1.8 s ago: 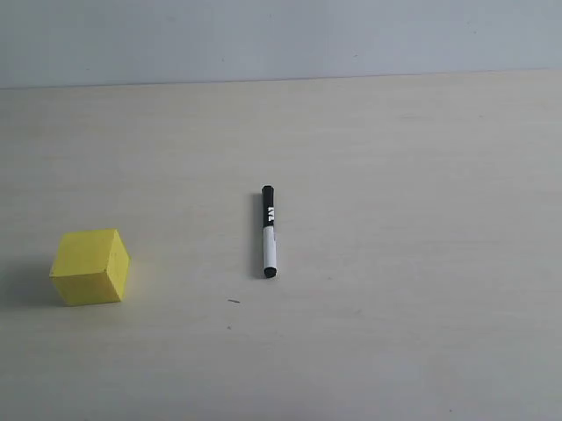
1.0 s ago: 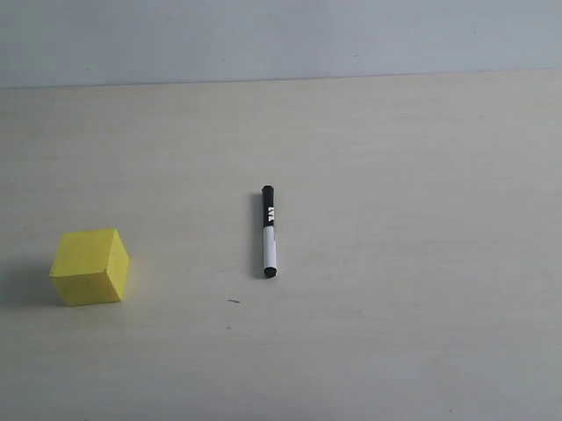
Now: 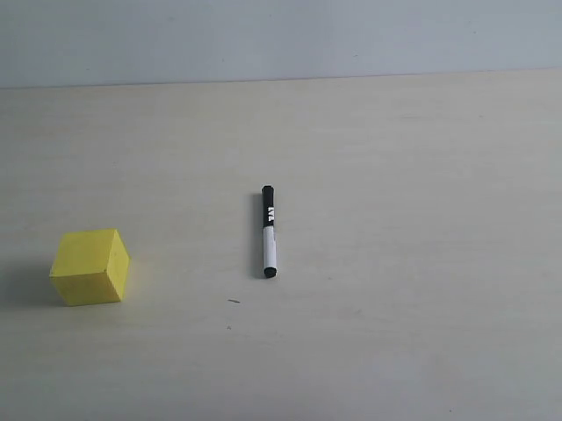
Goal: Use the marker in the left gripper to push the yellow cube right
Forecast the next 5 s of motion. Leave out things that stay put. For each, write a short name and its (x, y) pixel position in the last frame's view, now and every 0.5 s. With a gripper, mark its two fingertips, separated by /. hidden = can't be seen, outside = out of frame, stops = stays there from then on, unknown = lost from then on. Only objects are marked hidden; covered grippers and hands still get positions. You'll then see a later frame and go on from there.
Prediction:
robot's left gripper: outside outside outside outside outside (124, 103)/(124, 103) (227, 190)/(269, 199) (245, 231)/(290, 237) (247, 250)/(291, 254) (248, 249)/(294, 250) (253, 253)/(283, 253)

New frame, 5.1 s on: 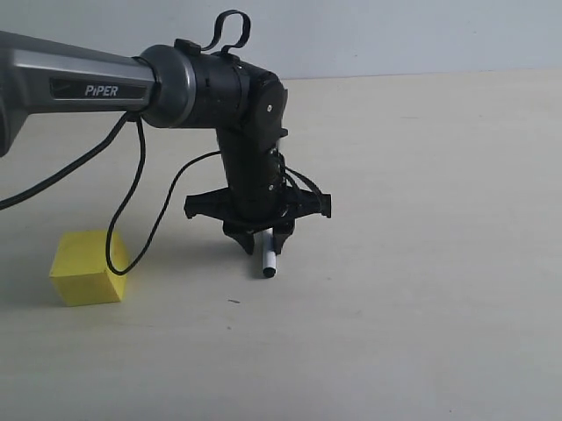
black and white marker: (269, 232) (276, 226) (275, 136) (171, 122) (37, 141) (10, 164) (8, 186) (7, 209) (6, 242) (10, 259) (10, 260)
robot's left gripper: (252, 254)/(282, 254) (258, 251)/(274, 253) (262, 147)/(272, 159) (146, 115)/(149, 133) outside outside outside outside outside outside outside

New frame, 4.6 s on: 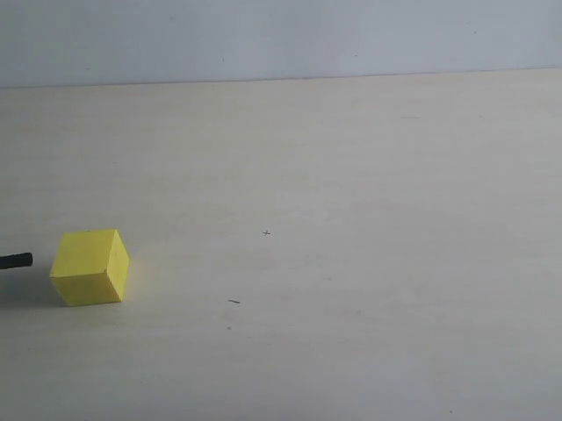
black and white marker: (11, 261) (10, 260) (9, 259) (18, 256) (34, 260) (43, 272) (85, 271) (98, 277) (120, 282) (121, 275) (150, 261)
yellow cube: (90, 268) (100, 268) (110, 269) (124, 273) (141, 280) (162, 280) (192, 280) (203, 281) (229, 280) (252, 274) (262, 272)
robot's left gripper: outside outside outside outside (5, 245)/outside (37, 261)/(28, 278) (44, 269)/(35, 286) (104, 272)/(96, 289) (111, 290)/(106, 307) (102, 275)/(98, 292) (165, 268)/(160, 285)

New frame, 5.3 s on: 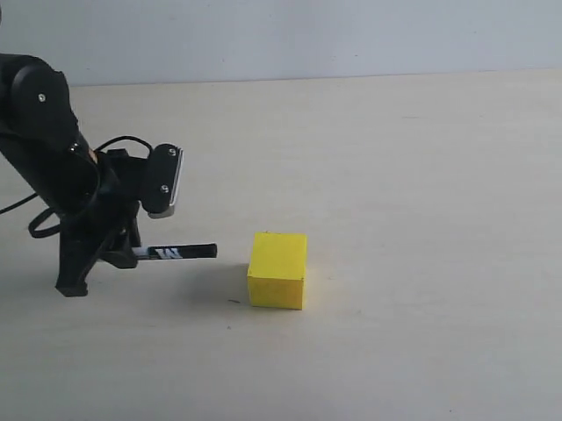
black and white marker: (150, 253) (161, 230) (159, 230) (165, 256) (181, 263) (220, 263) (231, 267) (244, 273) (289, 280) (277, 276) (282, 266)
yellow cube: (278, 270) (278, 270) (278, 270) (278, 270) (278, 270) (334, 277) (349, 279) (356, 279) (388, 282) (394, 282) (421, 282)
robot's left gripper: (135, 252)/(130, 268) (149, 229)/(145, 245) (148, 227)/(145, 243) (154, 251)/(149, 267) (161, 258)/(156, 274) (227, 257)/(221, 273) (205, 263)/(200, 279) (215, 271)/(211, 287) (278, 277)/(274, 293) (256, 275)/(254, 291) (278, 270)/(277, 285)

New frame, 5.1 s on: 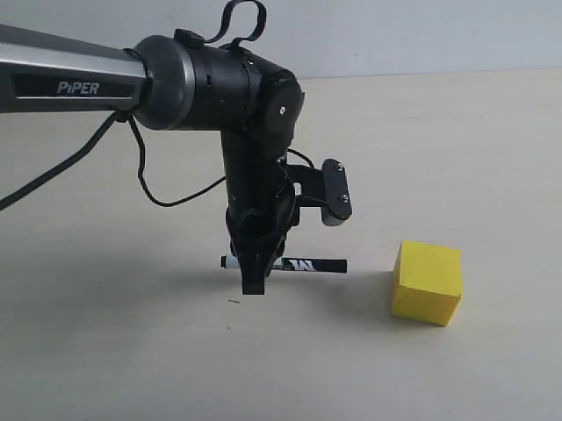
black and white marker: (284, 264) (361, 285) (339, 282) (355, 277) (371, 272) (387, 267) (311, 228) (235, 189) (137, 191) (90, 213) (112, 236)
yellow cube: (427, 282) (461, 290) (461, 290) (469, 289) (476, 289) (484, 288) stops
robot's left gripper: (266, 264)/(264, 279) (334, 279)/(332, 296) (311, 280)/(311, 296) (331, 273)/(331, 289) (348, 265)/(349, 282) (361, 266)/(362, 283) (305, 216)/(310, 232) (232, 208)/(242, 221) (106, 212)/(123, 218) (73, 235)/(93, 236) (102, 260)/(122, 258)

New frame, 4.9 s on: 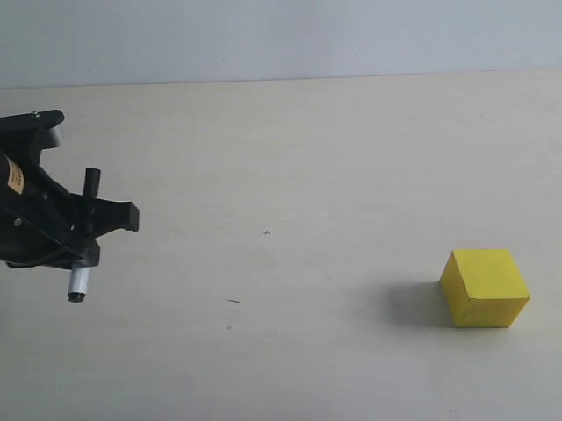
black and white marker: (84, 235) (224, 239) (264, 248) (267, 258) (265, 261) (263, 264) stops
robot's left gripper: (75, 261)/(96, 259) (215, 263)/(233, 263) (259, 270)/(276, 270) (263, 281)/(280, 279) (263, 281)/(281, 278) (260, 285)/(277, 283) (259, 286)/(276, 284) (249, 288)/(286, 283) (246, 290)/(284, 285) (247, 186)/(251, 186) (167, 212)/(168, 213)

